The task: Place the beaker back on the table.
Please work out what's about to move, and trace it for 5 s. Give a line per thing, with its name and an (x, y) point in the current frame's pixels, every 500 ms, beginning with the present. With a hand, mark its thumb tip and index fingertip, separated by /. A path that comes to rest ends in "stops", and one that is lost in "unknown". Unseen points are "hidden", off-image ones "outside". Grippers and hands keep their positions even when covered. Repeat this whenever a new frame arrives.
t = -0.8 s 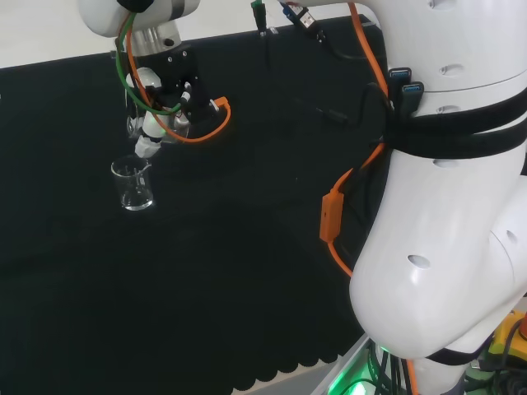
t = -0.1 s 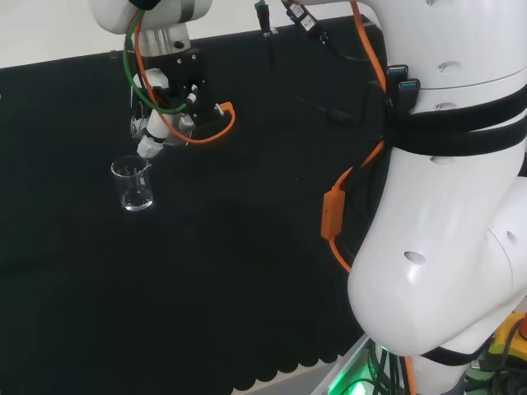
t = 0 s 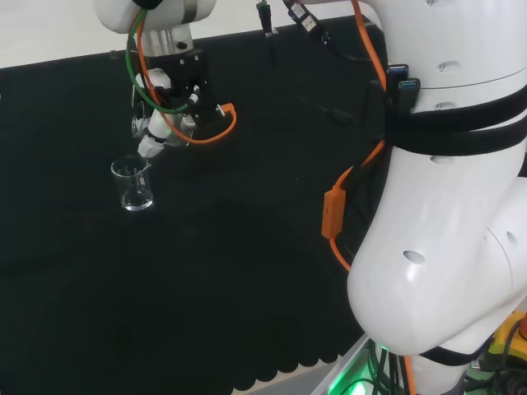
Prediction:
clear glass beaker: (161, 128) (167, 127) (173, 127) (178, 130) (182, 134) (186, 138) (186, 143) (187, 147) (189, 149) stops
white and black robot hand: (144, 154)/(137, 131) (147, 149)/(142, 128) (150, 145)/(147, 124) (155, 147)/(152, 126) (159, 149)/(158, 129) (163, 151)/(162, 132) (163, 157)/(162, 137) (164, 161)/(163, 141) (165, 161)/(165, 143) stops

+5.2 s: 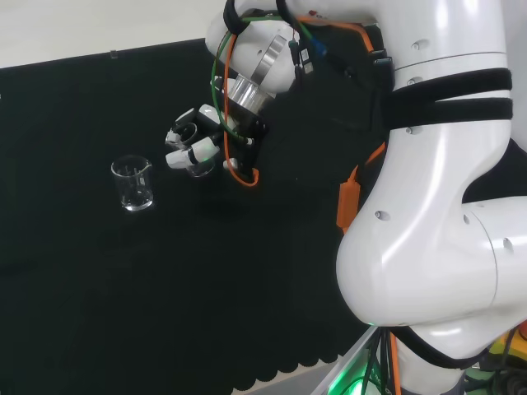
clear glass beaker: (193, 150) (193, 152) (191, 153) (189, 155) (189, 155) (189, 155) (184, 157) (187, 156) stops
white and black robot hand: (169, 161)/(169, 142) (169, 162)/(169, 144) (168, 164)/(168, 146) (166, 165)/(166, 146) (166, 165)/(166, 146) (166, 165)/(166, 146) (167, 172)/(162, 147) (175, 168)/(168, 142) (175, 160)/(169, 129) (176, 154)/(169, 122) (180, 142)/(174, 108)

